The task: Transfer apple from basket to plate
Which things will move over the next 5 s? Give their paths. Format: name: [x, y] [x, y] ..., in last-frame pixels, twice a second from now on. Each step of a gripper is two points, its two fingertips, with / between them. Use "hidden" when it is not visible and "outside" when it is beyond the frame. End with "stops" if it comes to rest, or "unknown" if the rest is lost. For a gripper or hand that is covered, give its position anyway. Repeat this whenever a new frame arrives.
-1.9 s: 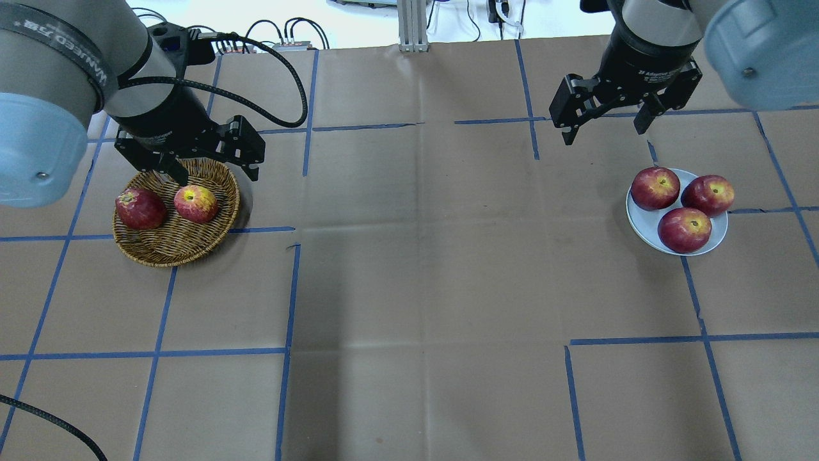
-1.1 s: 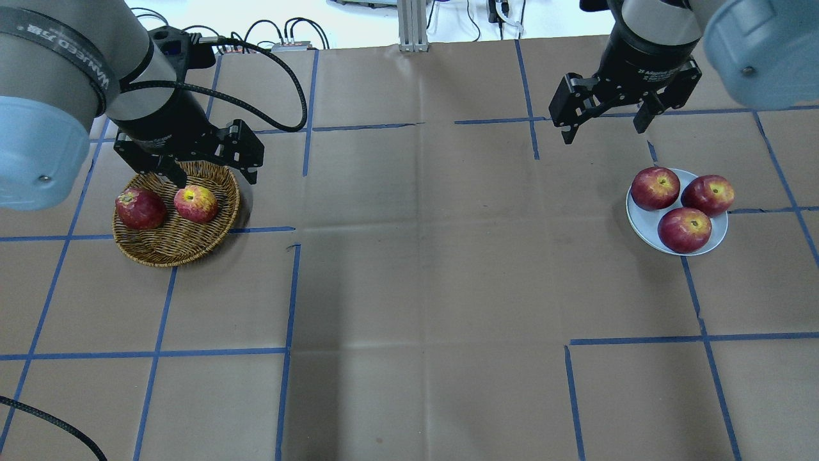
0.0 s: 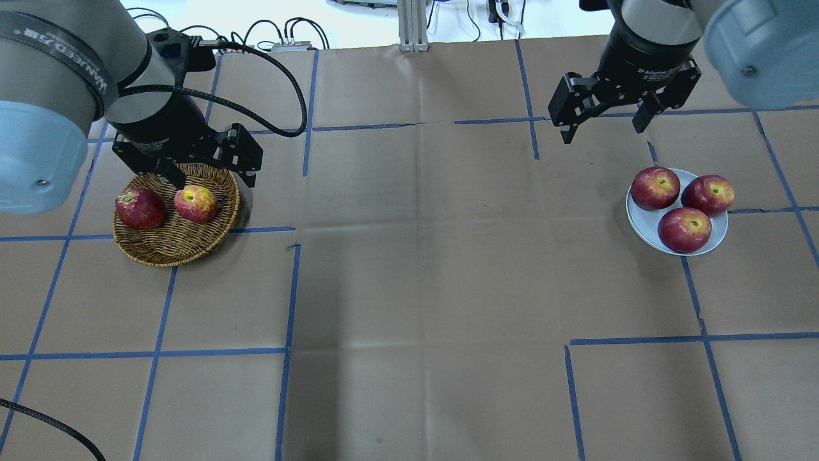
red-yellow apple: [196, 204] [196, 204] [196, 204] [196, 204] [196, 204] [196, 204] [196, 198] [197, 192] [211, 184] [283, 185] [348, 184]
robot's left gripper: [188, 184]/[251, 181] [178, 193]/[236, 194] [145, 191]/[198, 192] [150, 192]/[198, 193] [151, 192]/[195, 196] [154, 203]/[197, 205] [165, 209]/[205, 211] [173, 210]/[201, 211] [190, 189]/[217, 190] [266, 190]/[294, 189] [328, 190]/[356, 187]

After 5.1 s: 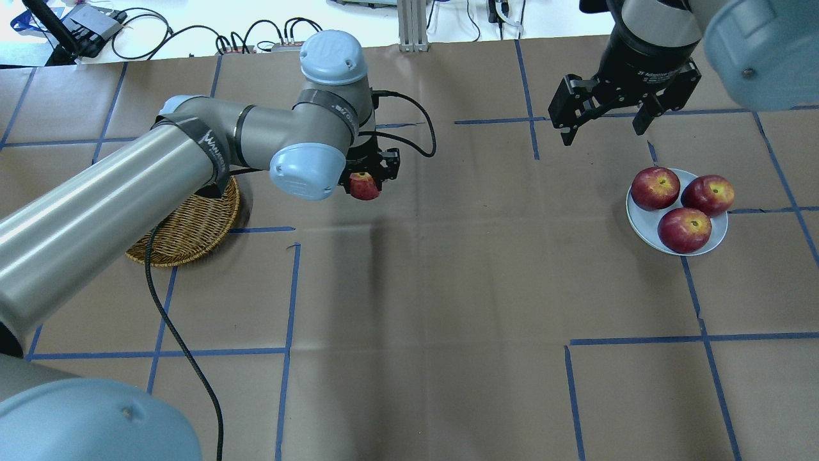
red-yellow apple: [363, 183] [390, 195] [411, 205] [417, 213] stops
robot's left gripper: [342, 188]/[370, 186] [375, 198]/[402, 195] [392, 210]/[417, 207] [397, 219]/[422, 216] [398, 221]/[427, 217] [387, 204]/[432, 197] [341, 173]/[393, 167] [268, 159]/[326, 155] [211, 150]/[269, 147] [202, 150]/[260, 146] [200, 149]/[258, 145]
robot's right gripper: [568, 139]/[634, 130] [567, 141]/[633, 131] [563, 145]/[629, 136] [561, 156]/[625, 148] [561, 158]/[624, 150] [561, 158]/[624, 149] [561, 156]/[625, 148] [525, 157]/[586, 150] [441, 170]/[496, 167] [403, 190]/[452, 187] [399, 203]/[444, 200]

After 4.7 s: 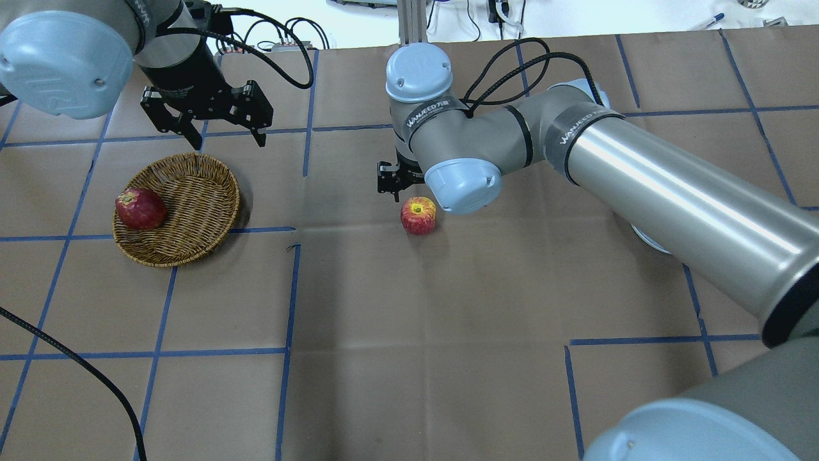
red-yellow apple: [418, 215] [418, 215] [418, 215] [432, 192] [525, 169] [649, 167] [720, 179] [710, 182] [700, 181] [698, 185] [698, 191]
robot's left gripper: [201, 146]/[259, 142] [199, 152]/[258, 148] [197, 153]/[256, 149] [195, 156]/[255, 153] [195, 160]/[255, 156] [192, 161]/[253, 158] [180, 154]/[243, 154] [195, 162]/[256, 159] [203, 166]/[264, 161] stops
robot's right gripper: [401, 196]/[448, 193] [397, 209]/[441, 206] [398, 222]/[438, 218] [411, 201]/[439, 199] [496, 166]/[526, 162] [639, 175]/[668, 167] [706, 189]/[733, 180] [690, 189]/[716, 183] [681, 185]/[707, 178] [679, 186]/[711, 178] [679, 188]/[722, 178]

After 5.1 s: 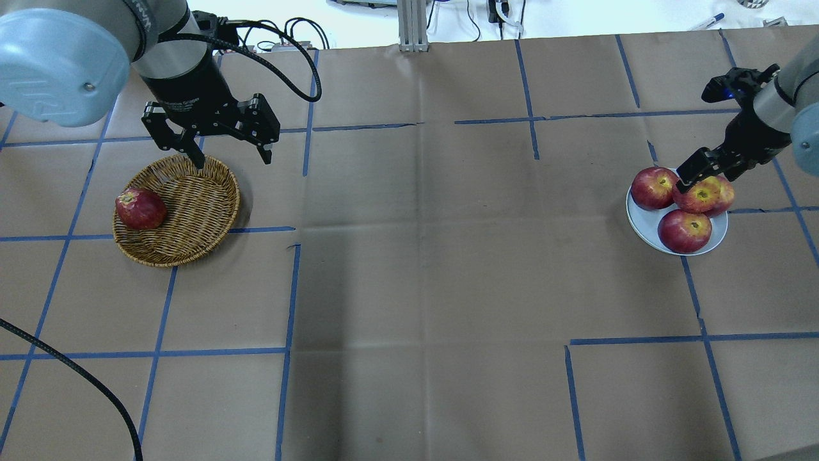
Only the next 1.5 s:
robot's left gripper: [204, 164]/[265, 159] [204, 163]/[265, 158] [201, 164]/[263, 158] [202, 182]/[265, 177]
robot's right gripper: [682, 186]/[728, 175] [677, 175]/[730, 164] [599, 184]/[662, 177] [572, 187]/[639, 180]

